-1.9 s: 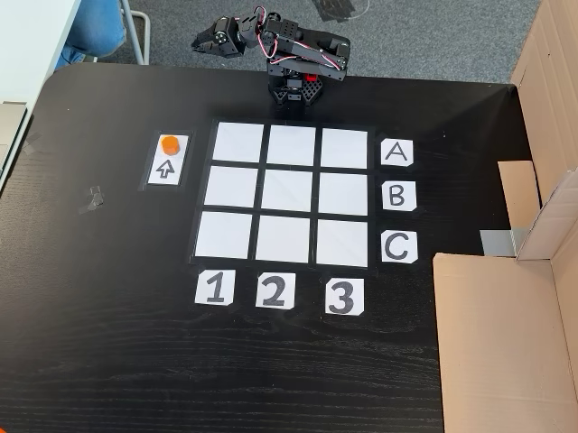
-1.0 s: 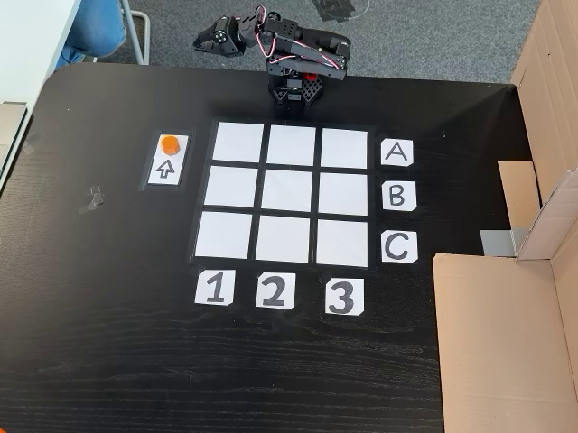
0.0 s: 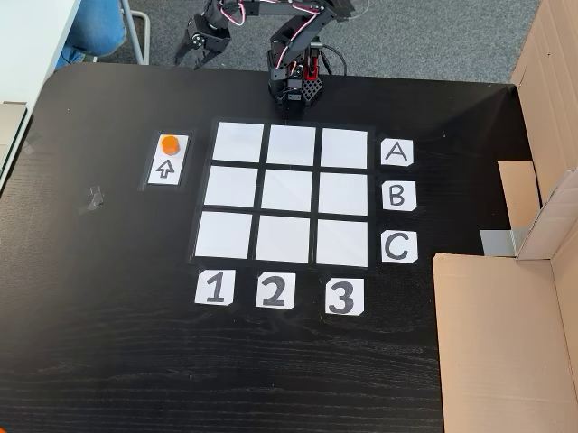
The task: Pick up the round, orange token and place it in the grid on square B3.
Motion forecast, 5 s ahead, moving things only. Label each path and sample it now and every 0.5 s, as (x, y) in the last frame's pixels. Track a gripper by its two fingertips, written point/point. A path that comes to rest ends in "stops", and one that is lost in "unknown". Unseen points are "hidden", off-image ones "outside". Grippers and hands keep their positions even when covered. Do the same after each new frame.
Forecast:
round orange token: (170, 144) (170, 144) (170, 144) (170, 144) (170, 144) (170, 144) (170, 144) (169, 144) (169, 138) (192, 130) (244, 136)
gripper: (192, 69)/(180, 67) (187, 74)/(149, 79) (183, 85)/(152, 105) (178, 101)/(153, 127) (178, 123)/(154, 151) (181, 134)/(158, 163) (179, 136)/(156, 165) (177, 140)/(171, 147) (168, 136)/(162, 143) (187, 124)/(184, 131) (252, 132)/(255, 137)

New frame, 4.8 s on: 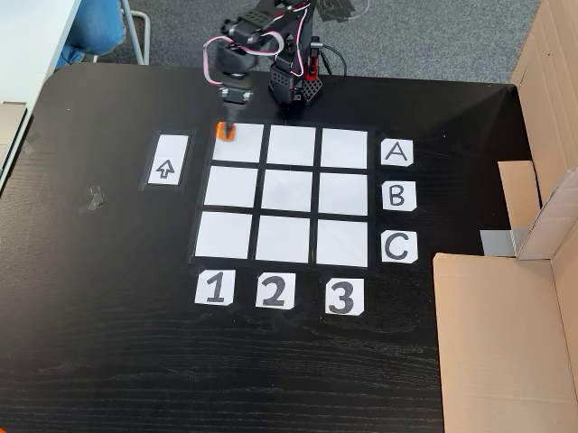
round orange token: (226, 132) (273, 144) (319, 155) (333, 170) (337, 183) (340, 185) stops
gripper: (226, 130)/(227, 137) (284, 137)/(288, 141) (322, 152)/(327, 156) (333, 172)/(338, 178) (334, 177)/(339, 185) (338, 181)/(343, 188) (339, 182)/(349, 198) (331, 170)/(349, 199) (276, 142)/(278, 144) (185, 56)/(185, 55) (192, 41)/(192, 41)

